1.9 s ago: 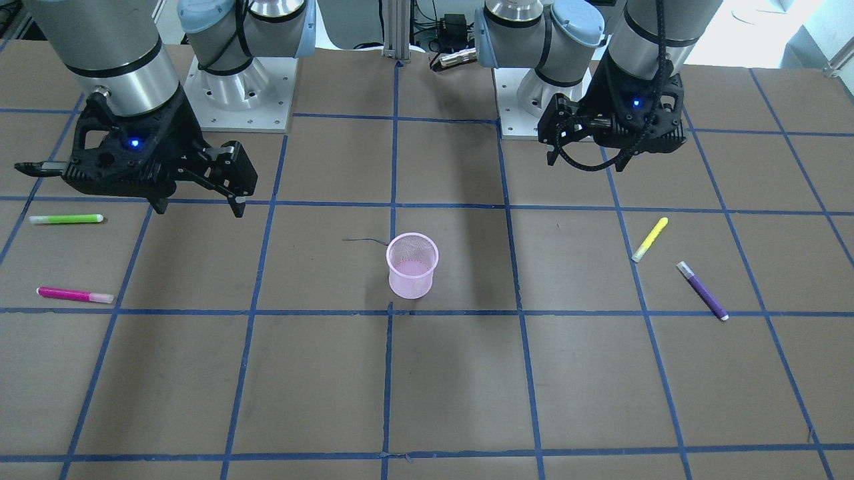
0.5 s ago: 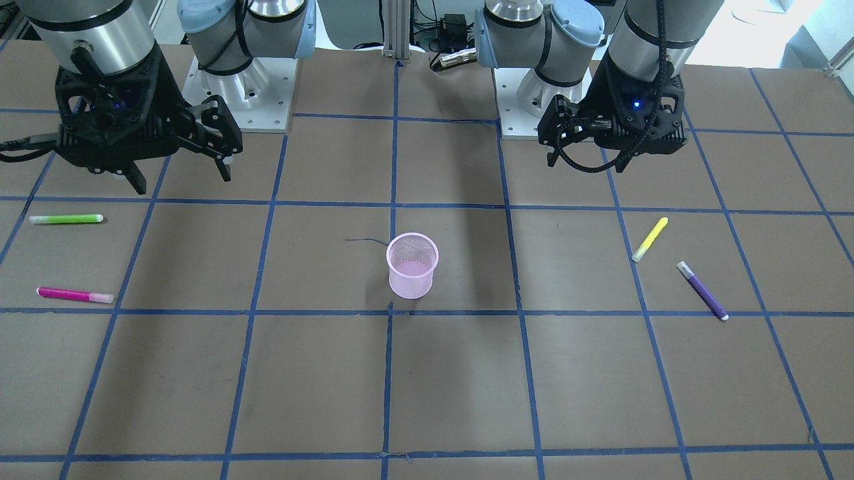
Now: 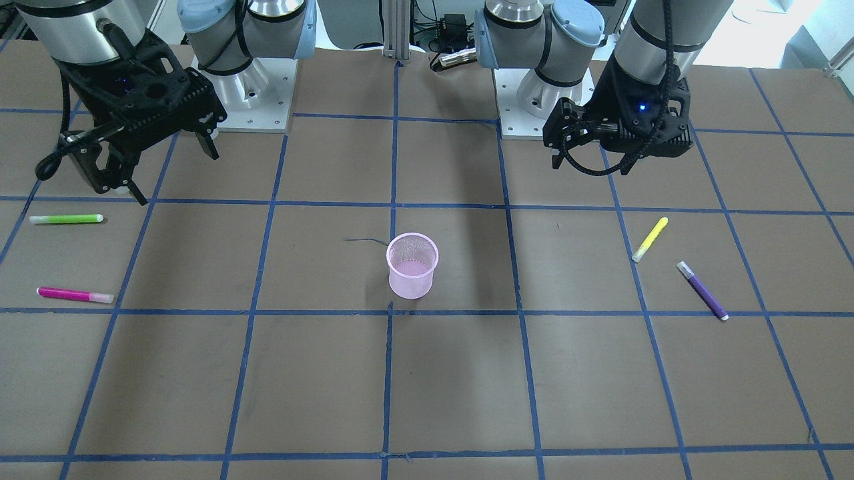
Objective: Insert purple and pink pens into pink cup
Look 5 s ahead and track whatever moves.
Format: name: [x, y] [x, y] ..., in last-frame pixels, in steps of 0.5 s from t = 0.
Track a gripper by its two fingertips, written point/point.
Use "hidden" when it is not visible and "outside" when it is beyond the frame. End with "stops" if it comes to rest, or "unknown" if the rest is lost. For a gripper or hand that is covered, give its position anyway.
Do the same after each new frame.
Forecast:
robot's left gripper: [618, 171]/[557, 166] [630, 173]/[569, 169] [683, 198]/[627, 203] [743, 220]/[698, 234] [764, 236]/[728, 255] [756, 268]/[722, 288] [745, 288]/[713, 307] [736, 297]/[704, 315] [728, 304]/[700, 319] [717, 309]/[703, 317] [717, 304]/[711, 308]
robot's right gripper: [211, 158]/[144, 198] [173, 152]/[124, 205] [64, 160]/[18, 218] [2, 183]/outside [2, 241]/outside [39, 267]/[21, 311] [65, 265]/[51, 308] [66, 271]/[53, 310] [64, 284]/[55, 308] [58, 294]/[54, 304] [41, 292]/[38, 302]

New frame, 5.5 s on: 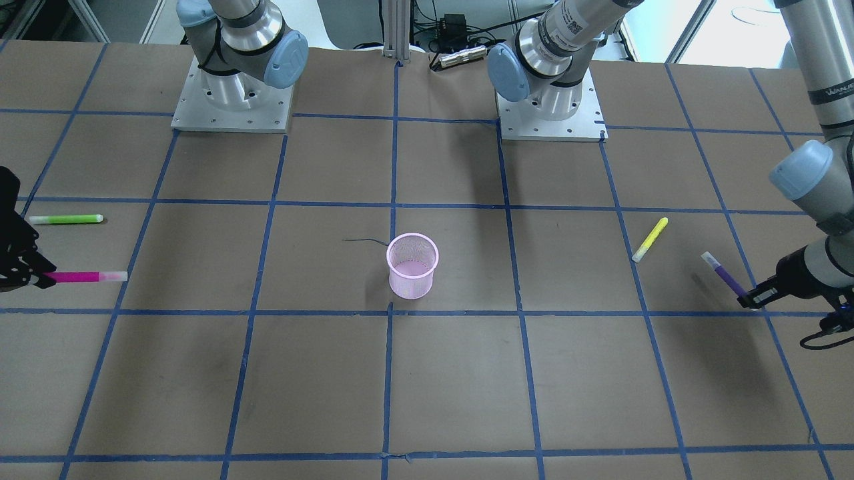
pink pen: [85, 277] [172, 256] [262, 248] [354, 247] [397, 256] [412, 264] stops
purple pen: [729, 280] [727, 289] [723, 293] [718, 295] [712, 297] [684, 297] [616, 294] [549, 291] [499, 284] [461, 274] [428, 267]
robot's left gripper: [745, 300]/[739, 303] [752, 308]/[745, 312] [736, 316]/[729, 320] [736, 317]/[728, 320] [732, 317]/[725, 320] [722, 322]/[714, 326] [676, 330]/[668, 333] [571, 318]/[560, 321] [459, 289]/[448, 290] [434, 285]/[423, 286] [431, 281]/[421, 281]
robot's right gripper: [54, 271]/[52, 282] [135, 243]/[134, 255] [261, 229]/[259, 241] [349, 230]/[347, 240] [389, 241]/[389, 251] [395, 234]/[396, 264] [357, 225]/[346, 269] [251, 214]/[205, 258] [231, 198]/[159, 220] [262, 177]/[194, 179] [260, 169]/[194, 165]

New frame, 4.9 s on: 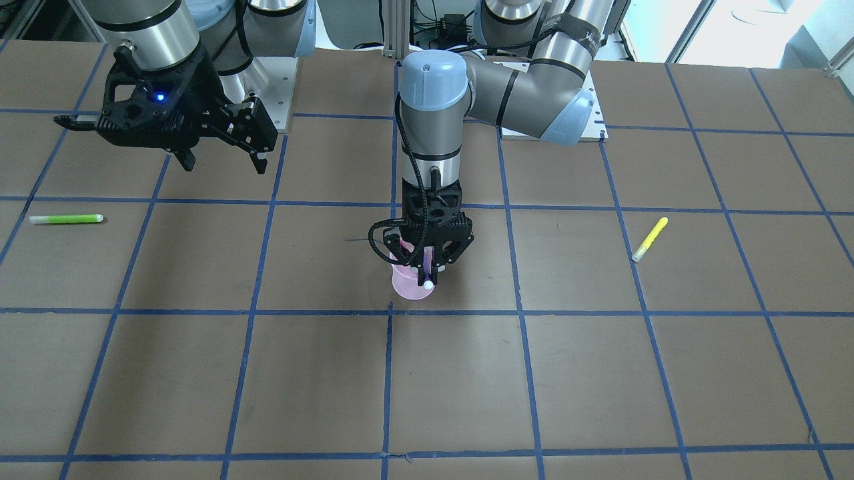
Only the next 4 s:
robot's left gripper: [431, 282]/[421, 282] [430, 279]/[420, 279] [429, 280]/[419, 280] [433, 281]/[414, 282] [447, 277]/[398, 279] [467, 275]/[410, 279] [513, 262]/[453, 260] [581, 226]/[522, 222] [613, 181]/[553, 177]

